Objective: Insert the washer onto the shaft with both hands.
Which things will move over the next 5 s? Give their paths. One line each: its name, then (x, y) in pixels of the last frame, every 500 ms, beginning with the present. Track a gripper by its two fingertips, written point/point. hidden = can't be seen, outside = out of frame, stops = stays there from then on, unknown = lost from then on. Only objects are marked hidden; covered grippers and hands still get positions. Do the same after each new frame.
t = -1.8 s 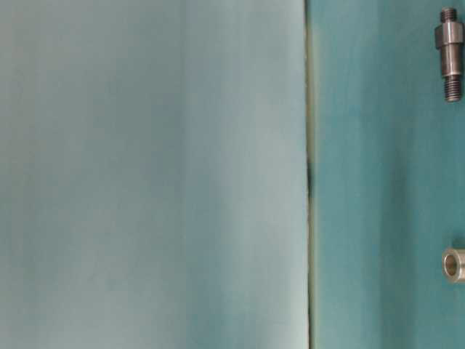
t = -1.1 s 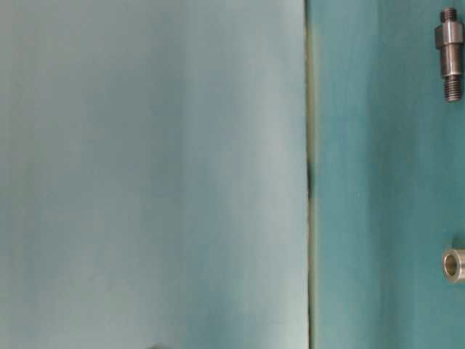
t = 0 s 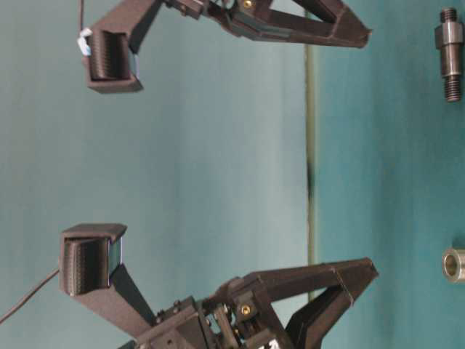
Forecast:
left gripper: (378, 274)/(371, 262) (410, 281)/(387, 266) (443, 287)/(404, 270) (464, 288)/(425, 270) (464, 280)/(436, 264) (464, 272)/(436, 258) (464, 270)/(437, 256) (464, 272)/(439, 257) (464, 273)/(442, 257) stops
right gripper: (370, 32)/(365, 42) (399, 28)/(376, 43) (429, 24)/(388, 43) (456, 24)/(402, 46) (464, 24)/(413, 47) (464, 23)/(416, 45) (464, 23)/(417, 46) (464, 23)/(418, 45) (464, 23)/(418, 45) (464, 22)/(430, 42) (464, 25)/(437, 43)

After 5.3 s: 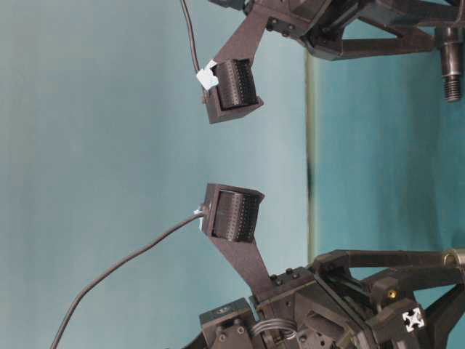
threaded steel shaft: (450, 54) (450, 54) (448, 55) (438, 58) (423, 61) (407, 61) (392, 57) (378, 57) (369, 61) (371, 61) (380, 64)
metal ring washer: (456, 265) (459, 266) (462, 266) (453, 260) (439, 259) (424, 259) (385, 231) (339, 208) (328, 202) (326, 195) (328, 168)
left gripper: (464, 274)/(445, 259) (464, 271)/(452, 261) (464, 270)/(456, 262) (463, 265)/(447, 256) (457, 265)/(436, 254) (442, 266)/(421, 254) (400, 237)/(381, 228) (354, 211)/(335, 206) (344, 204)/(325, 201) (341, 197)/(323, 195) (342, 169)/(324, 168)
right gripper: (464, 25)/(435, 44) (464, 32)/(441, 44) (464, 40)/(443, 46) (456, 44)/(434, 49) (442, 47)/(419, 52) (430, 48)/(406, 51) (416, 43)/(394, 46) (404, 44)/(382, 46) (395, 49)/(373, 50) (397, 50)/(375, 50) (406, 52)/(384, 53)

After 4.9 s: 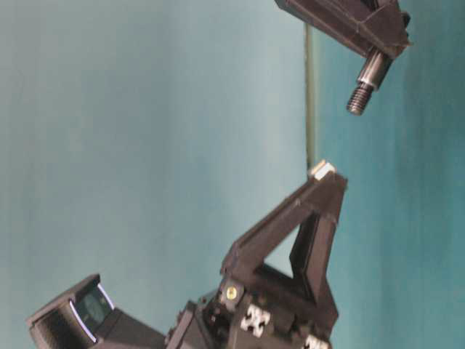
threaded steel shaft: (379, 63) (385, 68) (385, 71) (384, 81) (383, 92) (384, 100) (385, 108) (382, 113) (378, 117) (375, 118) (373, 118)
metal ring washer: (328, 176) (328, 143) (339, 138) (349, 135) (358, 128) (364, 117) (374, 113) (377, 116) (375, 121) (373, 122) (370, 123)
left gripper: (343, 177)/(325, 176) (342, 142)/(325, 143) (354, 137)/(336, 139) (364, 135)/(345, 136) (372, 127)/(354, 129) (378, 115)/(360, 119) (389, 109)/(371, 114) (373, 114)/(355, 121) (344, 124)/(327, 132) (318, 186)/(301, 183) (293, 266)/(275, 247)
right gripper: (404, 51)/(382, 52) (411, 56)/(389, 56) (411, 59)/(389, 59) (409, 72)/(387, 71) (408, 85)/(387, 83) (408, 94)/(388, 91) (410, 101)/(390, 97) (409, 105)/(387, 100) (405, 108)/(383, 103) (402, 109)/(380, 104) (400, 109)/(378, 105)

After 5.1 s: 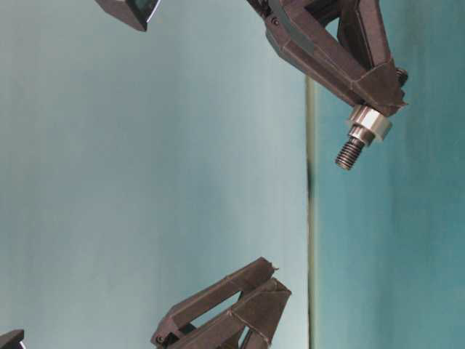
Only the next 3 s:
threaded steel shaft: (372, 119) (373, 118) (378, 116) (381, 115) stops
metal ring washer: (370, 123) (371, 123) (375, 121) (378, 119) stops
right gripper: (399, 109)/(377, 105) (400, 109)/(378, 105) (404, 106)/(382, 103) (408, 104)/(386, 101) stops

